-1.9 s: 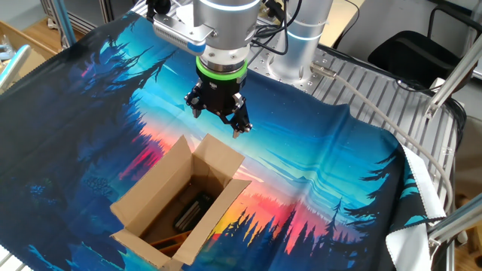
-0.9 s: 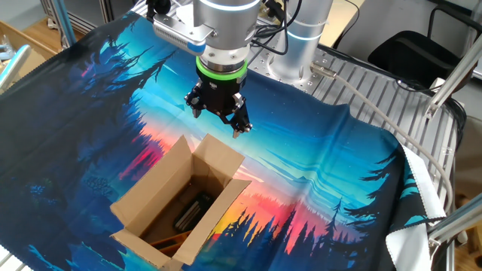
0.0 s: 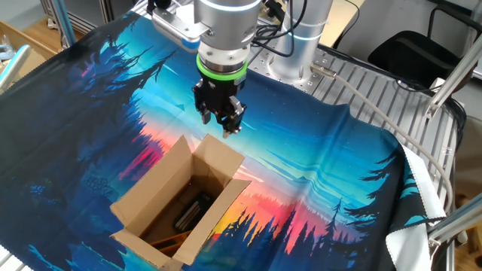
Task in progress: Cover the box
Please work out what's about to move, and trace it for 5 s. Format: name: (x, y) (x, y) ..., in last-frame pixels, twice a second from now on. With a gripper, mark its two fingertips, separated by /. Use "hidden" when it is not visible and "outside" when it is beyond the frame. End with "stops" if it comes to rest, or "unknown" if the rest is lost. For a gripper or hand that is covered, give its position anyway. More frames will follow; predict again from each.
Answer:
robot gripper: (206, 123)/(225, 137) (210, 128)/(219, 133) (212, 129)/(216, 132) (213, 129)/(216, 132) (213, 129)/(217, 132) (216, 129)/(219, 132) (221, 128)/(224, 131) (212, 137)/(215, 140) (205, 145)/(208, 148) (202, 150)/(205, 153) (202, 151)/(205, 154)

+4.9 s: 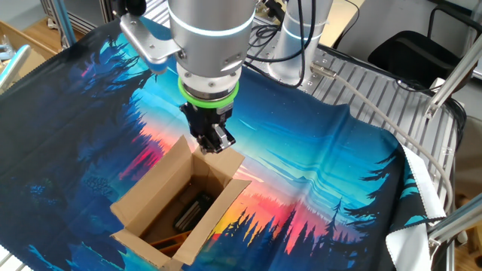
robot gripper: (202, 151)/(205, 154) (202, 151)/(205, 154) (202, 149)/(205, 152) (203, 149)/(206, 152) (203, 148)/(206, 151) (202, 149)/(205, 152) (196, 158)/(199, 161) (186, 171)/(190, 174) (176, 187)/(179, 191) (168, 200)/(172, 204) (162, 213)/(165, 217)

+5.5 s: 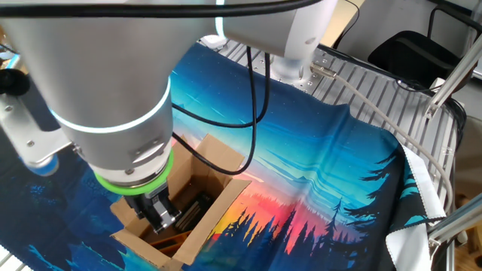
robot gripper: (155, 227)/(159, 231) (155, 227)/(159, 232) (156, 228)/(159, 233) (156, 229)/(160, 233) (154, 231)/(158, 235) (150, 235)/(154, 239) (145, 241)/(149, 246) (140, 246)/(144, 251) (136, 249)/(140, 253) stops

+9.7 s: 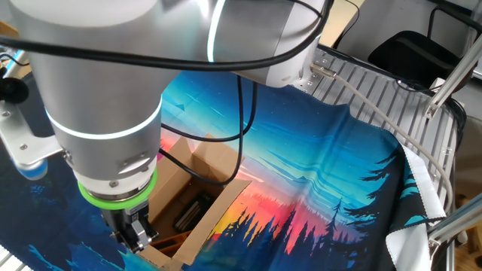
cardboard box: (179, 204) (179, 204) (179, 204) (179, 204) (179, 204) (178, 204) (175, 203) (169, 200) (162, 200) (154, 204) (144, 202)
robot gripper: (133, 248)/(137, 253) (130, 249)/(134, 254) (130, 250)/(133, 255) (129, 244)/(128, 260) (128, 239)/(122, 264) (127, 237)/(120, 262) (126, 239)/(121, 256) (126, 241)/(121, 254) (125, 242)/(122, 255) (117, 250)/(115, 263) (120, 237)/(118, 249)

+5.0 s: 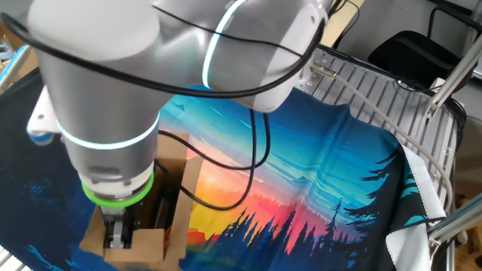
robot gripper: (120, 237)/(118, 249) (120, 237)/(118, 254) (120, 236)/(117, 260) (120, 235)/(116, 267) (120, 235)/(115, 269) (119, 237)/(114, 269) (120, 236)/(114, 269) (119, 216)/(113, 249) (112, 216)/(105, 248) (114, 212)/(107, 244) (115, 230)/(111, 242)

